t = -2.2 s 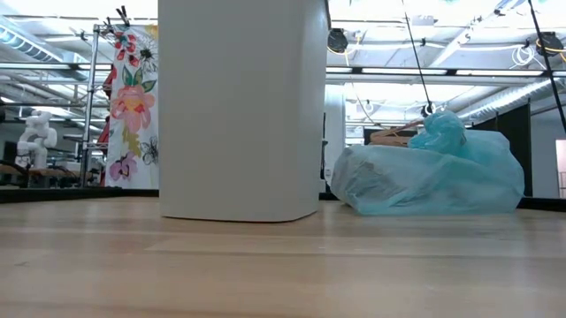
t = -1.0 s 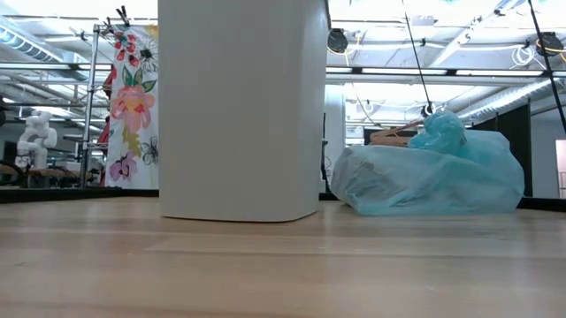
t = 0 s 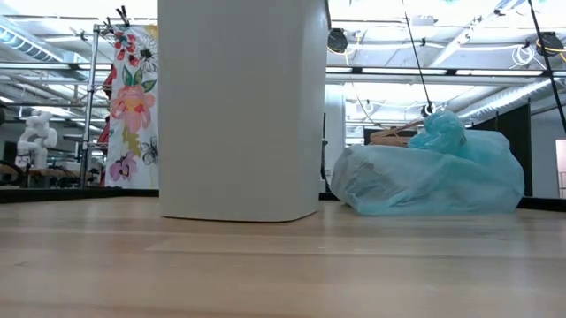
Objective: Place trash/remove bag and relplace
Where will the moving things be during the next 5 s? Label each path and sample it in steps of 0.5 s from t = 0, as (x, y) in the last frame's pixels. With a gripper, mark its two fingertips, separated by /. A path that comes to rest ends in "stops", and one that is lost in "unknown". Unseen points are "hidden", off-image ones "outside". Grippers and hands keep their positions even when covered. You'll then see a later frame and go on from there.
robot's left gripper: outside (169, 4)/outside (152, 18)/(154, 3) (144, 39)/(148, 23) outside outside outside (207, 25)/(207, 25) (211, 45)/(211, 44) (217, 35)/(217, 33) (233, 17)/(233, 15)
robot's right gripper: outside outside outside outside outside outside outside (325, 4)/(325, 4) (331, 18)/(331, 18) outside outside

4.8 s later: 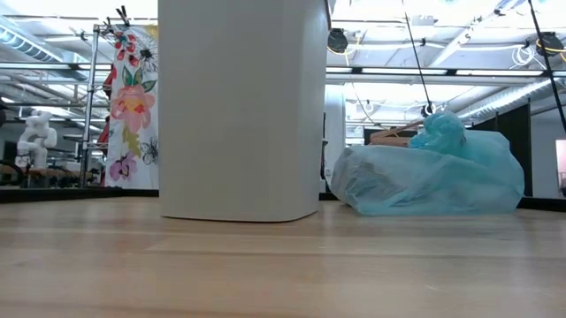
translucent blue bin liner: hidden (334, 3) (339, 7) (341, 10) (342, 12) (337, 12) (336, 12) (336, 11) (335, 8) stops
robot's left gripper: (231, 20)/(231, 18) (220, 22)/(220, 20) (219, 28)/(219, 26) (206, 42)/(206, 40) (224, 32)/(224, 31) (211, 51)/(211, 50) (220, 47)/(220, 46) (213, 46)/(213, 44) (212, 41)/(212, 40) (216, 34)/(215, 33) (225, 31)/(225, 29)
robot's right gripper: outside (299, 8)/(299, 8) (319, 15)/(319, 15) (320, 13)/(320, 13) (333, 28)/(333, 28) (335, 24)/(335, 24) (340, 26)/(340, 26) (345, 35)/(345, 35) (347, 38)/(347, 38) outside (339, 0)/(339, 0)

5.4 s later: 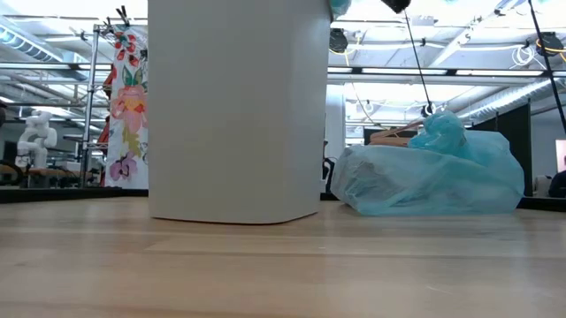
white trash bin: (237, 109) (237, 109) (234, 109) (228, 109) (226, 109) (224, 110) (227, 111) (228, 111) (228, 111) (228, 111) (234, 112)
translucent blue bin liner: (340, 7) (340, 7) (337, 12) (333, 20) (337, 20) (341, 21) (347, 21) (348, 21) (348, 21) (348, 21) (354, 18)
robot's left gripper: (228, 28)/(228, 27) (229, 29)/(229, 27) (229, 31)/(229, 29) (224, 48)/(224, 47) (218, 57)/(218, 56) (213, 53)/(212, 51) (212, 53)/(212, 46) (203, 41)/(201, 23) (186, 22)/(183, 5) (162, 7)/outside outside
robot's right gripper: outside (338, 10)/(338, 10) (340, 11)/(340, 11) (324, 37)/(324, 37) (326, 34)/(326, 34) (332, 37)/(332, 37) (337, 21)/(337, 21) (340, 23)/(340, 23) outside outside outside

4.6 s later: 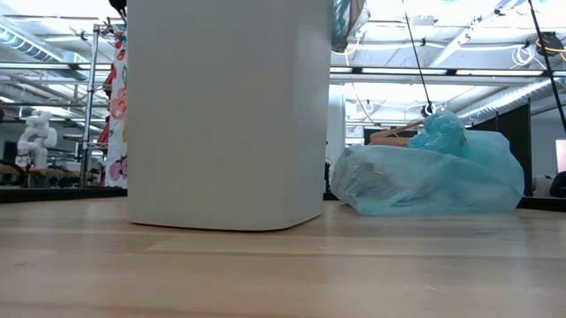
white trash bin: (228, 111) (235, 112) (242, 112) (247, 112) (247, 112) (254, 112) (289, 110) (306, 108) (308, 108) (308, 108) (317, 107)
knotted blue trash bag: (430, 171) (430, 171) (430, 171) (430, 171) (430, 171) (431, 171) (436, 170) (439, 170) stops
translucent blue bin liner: (348, 21) (356, 18) (363, 14) (367, 12) (368, 12) (374, 13) (399, 16) (412, 18) (414, 19) (414, 19) (422, 18)
robot's left gripper: (159, 7)/outside outside outside outside outside outside outside outside outside outside outside

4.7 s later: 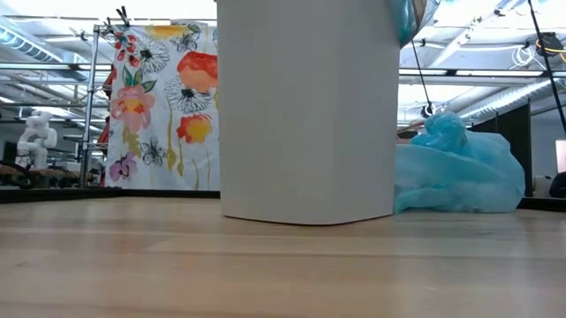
white trash bin: (308, 108) (322, 107) (322, 107) (322, 107) (322, 107) (328, 107) (334, 107) stops
translucent blue bin liner: (414, 19) (427, 18) (427, 18) (427, 18) (427, 18) (432, 18) (436, 18) stops

